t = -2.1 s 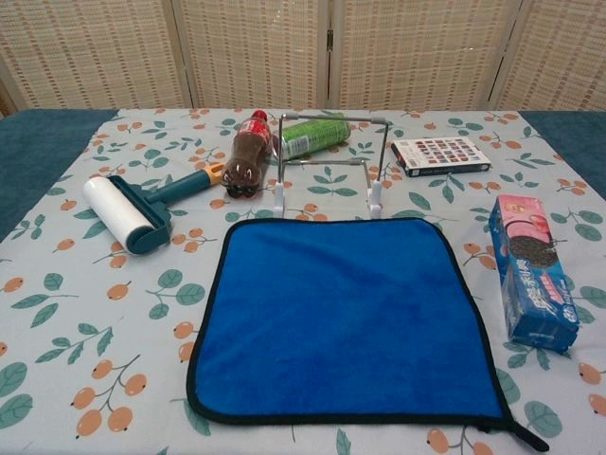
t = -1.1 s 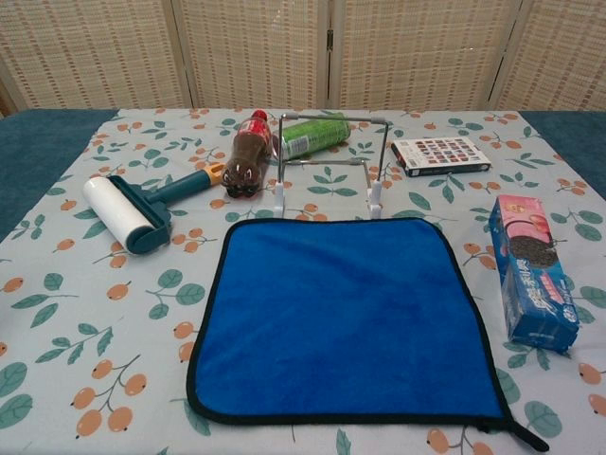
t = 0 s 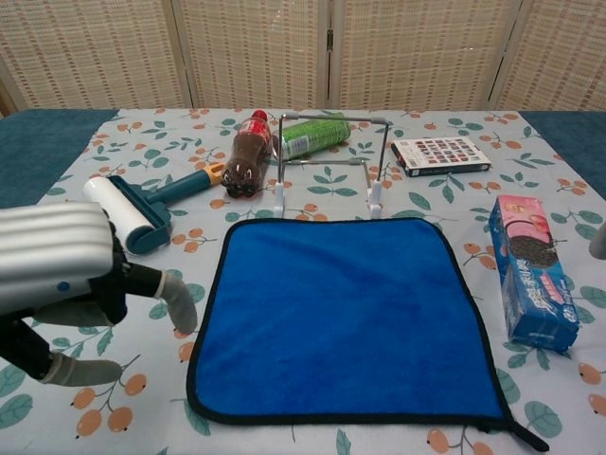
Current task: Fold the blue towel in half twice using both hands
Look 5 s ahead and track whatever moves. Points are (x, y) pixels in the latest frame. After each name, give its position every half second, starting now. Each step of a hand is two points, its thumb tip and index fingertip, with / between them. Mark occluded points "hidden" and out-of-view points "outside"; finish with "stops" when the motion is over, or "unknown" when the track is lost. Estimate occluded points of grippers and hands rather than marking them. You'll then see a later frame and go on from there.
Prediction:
left robot hand: (118, 371)/(187, 328) (166, 411)/(223, 381) (191, 416)/(242, 390) (202, 409)/(243, 389) (211, 400)/(236, 389) (223, 395)/(238, 391) (230, 391)/(245, 387) (231, 390)/(247, 385) (231, 388)/(246, 383) (230, 385)/(244, 381) (226, 373)/(241, 368)
right robot hand: (604, 308)/(596, 253) (604, 328)/(591, 271) (604, 332)/(590, 276) (604, 333)/(591, 277) (604, 336)/(586, 279) (599, 376)/(560, 319) (566, 435)/(518, 387) (531, 435)/(494, 393) (508, 422)/(479, 387) (485, 407)/(466, 382) (471, 396)/(468, 379)

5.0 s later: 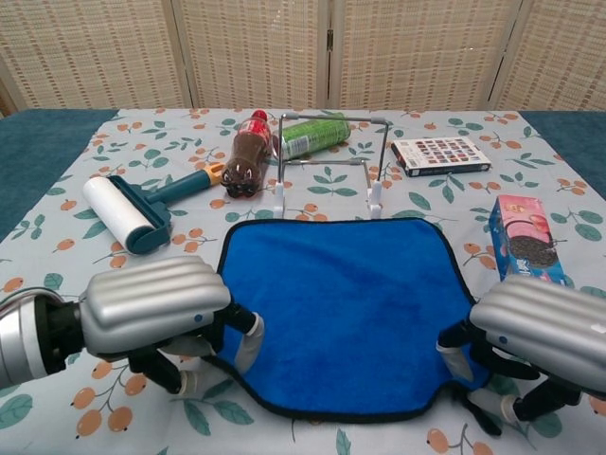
blue and grey towel: (343, 317) (343, 300) (346, 278) (346, 268) (344, 261) (341, 256) stops
left robot hand: (226, 373)/(241, 368) (224, 334)/(236, 331) (241, 262)/(252, 260) (245, 228)/(255, 222) (244, 218)/(252, 209) (240, 216)/(248, 205) (239, 213)/(251, 197) (235, 218)/(254, 200) (224, 214)/(246, 191) (190, 190)/(213, 162) (152, 178)/(182, 146)
right robot hand: (471, 396)/(468, 379) (472, 355)/(468, 337) (463, 281)/(460, 267) (454, 250)/(454, 239) (447, 237)/(447, 227) (439, 232)/(439, 222) (427, 225)/(427, 215) (421, 224)/(415, 207) (433, 230)/(403, 182) (485, 228)/(451, 178) (505, 235)/(487, 237)

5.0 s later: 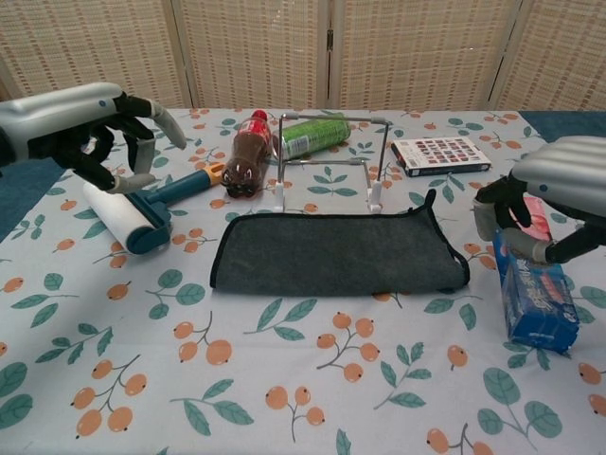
blue and grey towel: (340, 254) (340, 254) (340, 254) (340, 254) (340, 254) (340, 254) (340, 254) (340, 254) (338, 254) (335, 248) (338, 225)
pink and blue cookie box: (532, 272) (532, 272) (551, 257) (582, 233) (577, 249) stops
left robot hand: (152, 178)/(182, 146) (137, 188)/(168, 152) (135, 195)/(167, 160) (134, 198)/(166, 164) (120, 188)/(153, 155) (110, 186)/(141, 150) (100, 184)/(133, 147) (100, 186)/(132, 149) (98, 190)/(131, 151) (95, 187)/(127, 148) (84, 177)/(116, 138)
right robot hand: (505, 235)/(487, 237) (500, 255)/(469, 280) (533, 274)/(513, 290) (604, 279)/(602, 284) (568, 271)/(533, 231) (489, 250)/(464, 215) (466, 252)/(437, 219) (454, 254)/(426, 226) (441, 249)/(415, 229) (431, 230)/(411, 216) (431, 167)/(407, 151)

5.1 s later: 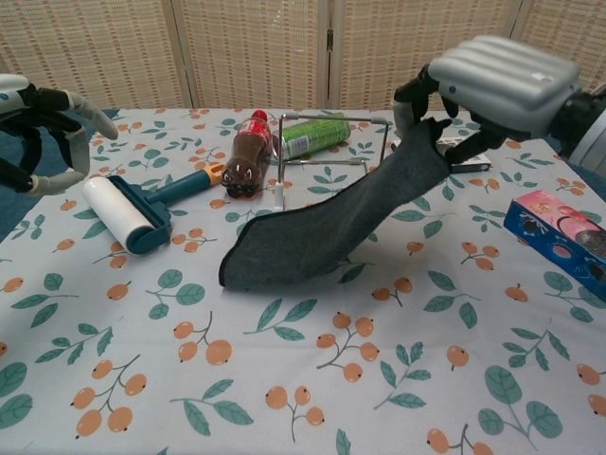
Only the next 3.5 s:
blue and grey towel: (339, 220) (351, 121) (331, 113) (324, 112) (322, 126) (318, 159) stops
left robot hand: (82, 174)/(114, 136) (70, 175)/(102, 136) (59, 180)/(93, 140) (49, 187)/(84, 146) (48, 190)/(82, 150) (44, 187)/(78, 147) (16, 172)/(38, 128) outside
right robot hand: (431, 155)/(406, 138) (394, 21)/(382, 0) (362, 13)/(345, 0) (361, 24)/(345, 2) (360, 45)/(347, 9) (373, 62)/(361, 9) outside outside

